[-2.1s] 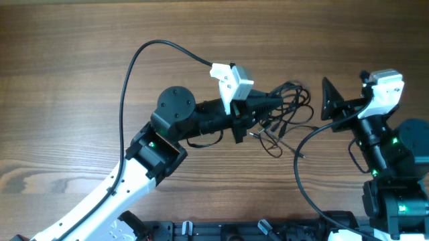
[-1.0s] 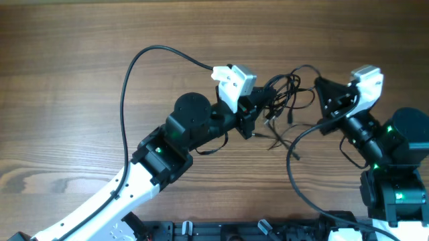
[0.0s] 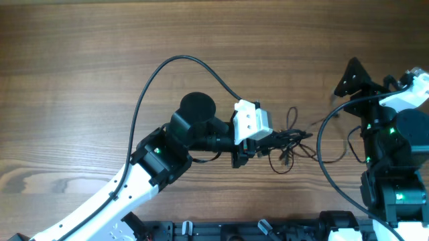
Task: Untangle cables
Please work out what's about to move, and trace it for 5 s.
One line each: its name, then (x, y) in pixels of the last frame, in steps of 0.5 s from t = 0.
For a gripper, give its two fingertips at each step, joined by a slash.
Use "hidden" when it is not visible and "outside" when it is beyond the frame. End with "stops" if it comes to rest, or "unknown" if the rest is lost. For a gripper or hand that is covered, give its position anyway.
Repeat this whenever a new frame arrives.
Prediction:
thin black cable: (290, 143) (282, 126) (281, 117) (278, 119) (285, 122) (300, 127) (315, 133) (260, 134) (249, 131) stops
thin black cable: (305, 146) (285, 134) (278, 129) (278, 130) (284, 132) (301, 135) (317, 139) (278, 146) (269, 140) stops
thick black USB cable: (283, 140) (280, 118) (277, 111) (276, 113) (283, 120) (296, 122) (309, 124) (248, 113) (245, 110) stops
robot's left gripper: (286, 141)/(286, 141) (269, 94)/(269, 94) (279, 105)/(279, 105) (279, 107)/(279, 107) (284, 121)/(284, 121) (279, 120)/(279, 120) (270, 132)/(270, 132) (245, 91)/(245, 91) (203, 55)/(243, 69) (222, 92)/(254, 103) (224, 100)/(242, 107)
robot's right gripper: (352, 60)/(386, 76) (307, 98)/(345, 93) (289, 105)/(323, 85) (292, 100)/(327, 82) (299, 94)/(336, 84) (312, 94)/(353, 92) (358, 95)/(404, 108) (334, 86)/(380, 85) (295, 109)/(331, 95) (294, 108)/(330, 93) (293, 105)/(329, 91)

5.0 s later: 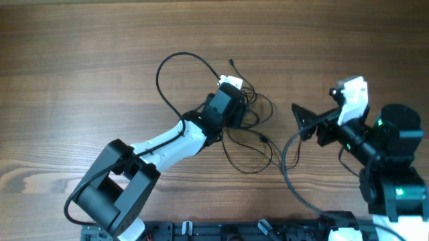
thin black cable: (249, 131) (250, 131) (251, 132) (255, 119) (260, 106) (256, 92) (238, 78) (221, 64) (190, 87) (166, 112) (176, 108)
thin black cable: (269, 138) (278, 137) (278, 137) (274, 126) (270, 116) (269, 105) (271, 95) (273, 84) (217, 102) (162, 121) (177, 115)
thick black USB cable: (248, 110) (248, 110) (250, 112) (256, 102) (263, 93) (265, 87) (262, 87) (258, 87) (212, 104) (171, 118) (187, 107)
robot's left gripper: (224, 100)/(242, 107) (223, 99)/(239, 104) (238, 105)/(239, 105) (246, 73)/(246, 73) (252, 54)/(252, 54) (264, 68)/(264, 68) (216, 38)/(216, 38) (139, 19)/(139, 19) (146, 30)/(146, 30) (132, 96)/(163, 82) (125, 121)/(150, 117)
robot's right gripper: (293, 105)/(329, 91) (281, 91)/(310, 81) (281, 92)/(310, 82) (282, 94)/(312, 79) (277, 110)/(302, 84) (294, 84)/(327, 79) (330, 86)/(369, 95) (345, 88)/(382, 104) (310, 93)/(344, 93) (281, 110)/(302, 90) (282, 109)/(305, 90)

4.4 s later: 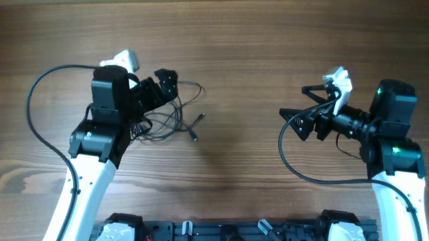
thin black cable: (164, 112) (174, 109) (185, 106) (209, 94) (207, 111) (207, 111) (206, 107) (203, 86) (157, 74) (128, 84) (218, 58)
thin black cable: (160, 123) (174, 116) (189, 110) (216, 109) (216, 109) (216, 109) (216, 109) (216, 109) (190, 105) (138, 125) (192, 114)
thick black USB cable: (168, 120) (184, 109) (200, 98) (231, 105) (231, 105) (231, 105) (231, 105) (231, 105) (209, 100) (152, 120) (187, 109)
robot's left gripper: (150, 83)/(179, 72) (121, 116)/(152, 111) (184, 84)/(184, 84) (189, 54)/(192, 55) (168, 82)/(191, 75) (208, 89)/(226, 80) (214, 87)/(221, 83) (222, 78)/(222, 78) (81, 22)/(81, 22) (115, 10)/(115, 10) (254, 4)/(254, 4)
robot's right gripper: (281, 111)/(302, 90) (282, 109)/(304, 90) (281, 110)/(301, 89) (282, 115)/(301, 93) (285, 110)/(309, 93) (286, 110)/(311, 93) (285, 108)/(310, 93) (285, 109)/(309, 95) (285, 109)/(309, 96) (281, 109)/(302, 96) (277, 106)/(294, 96)

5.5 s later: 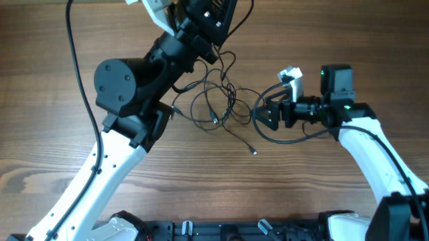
thin black cable: (220, 54) (195, 54) (169, 55) (146, 63) (129, 80) (117, 104) (85, 132) (39, 161) (30, 169) stops
thin black cable: (228, 111) (247, 106) (264, 103) (278, 107) (284, 107) stops
thick black USB cable: (209, 100) (223, 106) (234, 112) (237, 114) (240, 114) (244, 112) (247, 111) stops
robot's left gripper: outside outside outside outside (27, 43)/(27, 43) (93, 73)/(93, 73) (13, 79)/(13, 79) outside (48, 112)/(68, 87) (195, 74)/(225, 78) (221, 81)/(249, 88)
robot's right gripper: (253, 111)/(267, 99) (246, 113)/(246, 113) (290, 108)/(290, 108) (312, 109)/(312, 109) (324, 109)/(324, 109) (323, 102)/(323, 102) (330, 76)/(330, 76) (313, 85)/(315, 89) (309, 90)/(315, 97) (299, 110)/(312, 120) (329, 95)/(360, 98)

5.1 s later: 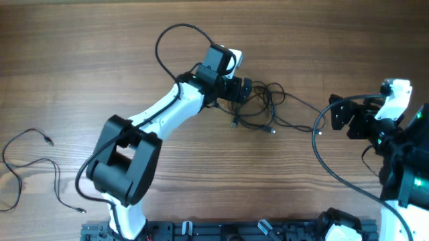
thin black cable: (283, 108) (283, 108) (283, 108) (283, 76) (281, 77) (276, 127) (271, 140) (282, 135) (296, 127) (282, 111) (234, 133)
thick black USB cable: (249, 109) (249, 109) (249, 109) (264, 75) (275, 67) (283, 96) (284, 102) (296, 104) (310, 106) (274, 91) (233, 81)
robot's left gripper: (224, 80)/(252, 89) (240, 71)/(258, 91) (245, 74)/(256, 88) (256, 71)/(256, 71) (277, 54)/(277, 54) (282, 74)/(282, 74) (284, 80)/(284, 80) (290, 84)/(290, 84) (314, 114)/(314, 114) (234, 78)/(234, 78) (216, 53)/(216, 53)
robot's right gripper: (331, 97)/(364, 98) (330, 99)/(363, 101) (329, 98)/(361, 102) (329, 99)/(360, 102) (307, 112)/(330, 93) (306, 113)/(328, 93) (310, 105)/(332, 86) (308, 109)/(330, 87) (320, 80)/(341, 71) (338, 78)/(365, 82) (314, 86)/(334, 78)

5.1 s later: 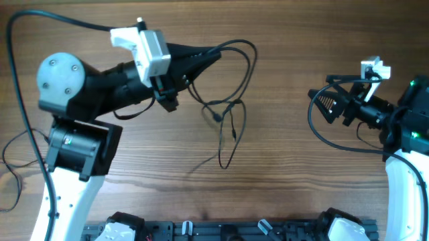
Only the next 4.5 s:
thin black cable: (224, 137) (256, 127) (275, 132) (288, 130) (279, 122) (269, 113) (272, 105) (264, 101) (236, 74) (209, 73)
thick black USB cable: (225, 79) (271, 72) (302, 84) (312, 86) (295, 69) (277, 52) (297, 61) (275, 54) (178, 32) (94, 54)
robot's left gripper: (222, 52)/(222, 52) (282, 54)/(282, 55) (314, 69)/(314, 69) (315, 70)/(315, 70) (288, 32)/(288, 33) (267, 7)/(267, 7) (310, 51)/(310, 51) (319, 81)/(319, 81) outside outside
robot's right gripper: (310, 92)/(326, 78) (288, 106)/(296, 80) (294, 78)/(308, 60) (305, 63)/(327, 64) (291, 90)/(299, 66) (289, 92)/(303, 60) (269, 96)/(277, 55) (286, 46)/(313, 39) (326, 53)/(353, 56) (340, 57)/(367, 65)

